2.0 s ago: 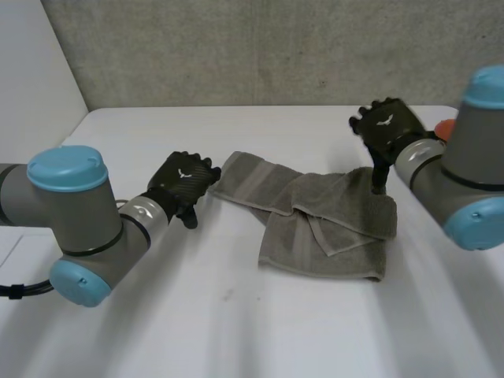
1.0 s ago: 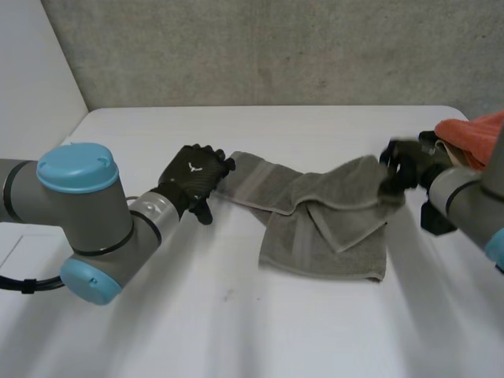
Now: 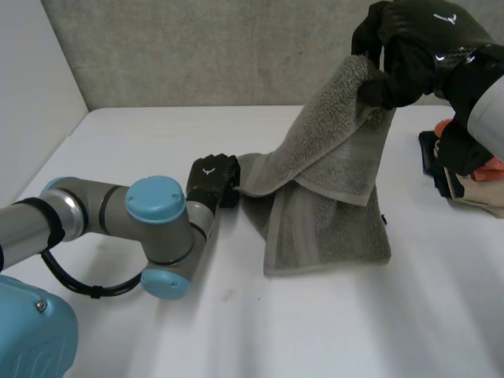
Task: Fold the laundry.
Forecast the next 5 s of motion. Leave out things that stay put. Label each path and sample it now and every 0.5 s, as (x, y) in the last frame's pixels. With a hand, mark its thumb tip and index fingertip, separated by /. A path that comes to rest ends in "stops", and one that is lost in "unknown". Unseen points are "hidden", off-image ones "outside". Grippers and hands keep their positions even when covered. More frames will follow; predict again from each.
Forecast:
grey towel: (324, 177) (301, 169) (278, 161) (265, 162) (268, 178) (271, 194) (270, 199) (269, 197) (265, 90) (256, 170) (260, 202)
left robot hand: (235, 197)/(237, 181) (206, 180)/(210, 160) (177, 164)/(184, 139) (159, 152)/(166, 126) (157, 148)/(163, 126) (156, 145)/(160, 126) (149, 141)/(154, 123) (143, 142)/(150, 122) (126, 91)/(132, 69) (132, 197)/(139, 176) (137, 214)/(144, 196)
right robot hand: (361, 93)/(356, 57) (360, 117)/(353, 85) (359, 141)/(351, 113) (359, 172)/(351, 145) (362, 215)/(357, 184) (364, 258)/(362, 222) (374, 231)/(371, 205) (389, 160)/(378, 136) (391, 80)/(380, 50) (388, 209)/(369, 180) (392, 228)/(374, 202)

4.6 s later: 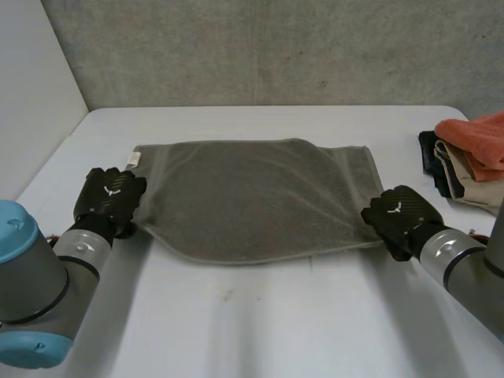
grey towel: (254, 197) (262, 203) (271, 209) (280, 215) (283, 217) (287, 219) (324, 231) (268, 231) stops
left robot hand: (134, 227)/(142, 206) (138, 211)/(144, 193) (141, 194)/(147, 180) (145, 178)/(150, 167) (152, 200)/(163, 165) (160, 223)/(177, 162) (140, 211)/(156, 143) (150, 213)/(164, 141) (233, 239)/(260, 168) (210, 231)/(232, 160) (188, 224)/(204, 152)
right robot hand: (387, 246)/(366, 217) (393, 224)/(376, 198) (399, 202)/(386, 180) (405, 180)/(395, 161) (412, 209)/(403, 185) (419, 239)/(410, 209) outside (235, 262)/(213, 232) (340, 269)/(314, 205) (337, 261)/(314, 200) (334, 254)/(314, 194)

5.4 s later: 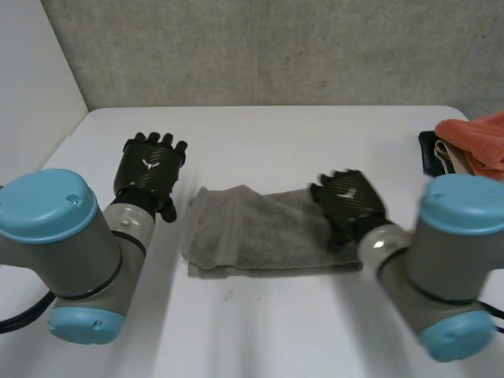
grey towel: (272, 232) (273, 232) (257, 230) (244, 231) (241, 235) (240, 236) (240, 236) (241, 236) (239, 230) (264, 205) (394, 131)
left robot hand: (170, 218)/(182, 146) (176, 220)/(188, 147) (165, 210)/(174, 134) (171, 221)/(181, 148) (196, 253)/(210, 186) (208, 241)/(234, 170) (211, 199)/(254, 118) (211, 204)/(254, 124) (210, 209)/(253, 130) (209, 211)/(251, 133) (205, 208)/(247, 130)
right robot hand: (332, 247)/(314, 190) (349, 250)/(339, 212) (270, 258)/(253, 229) (237, 262)/(214, 225) (279, 261)/(256, 208) (279, 270)/(255, 208) (252, 284)/(224, 220) (258, 281)/(231, 217) (254, 273)/(227, 212) (267, 233)/(251, 191) (375, 169)/(364, 130)

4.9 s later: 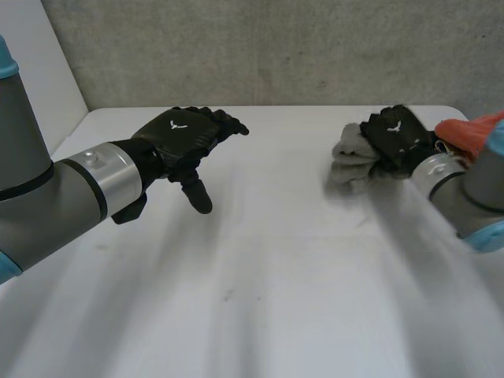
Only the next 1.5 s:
grey towel: (370, 154) (490, 43) (489, 99) (488, 132)
left robot hand: (205, 209)/(247, 132) (208, 202)/(249, 122) (214, 204)/(256, 123) (218, 205)/(261, 123)

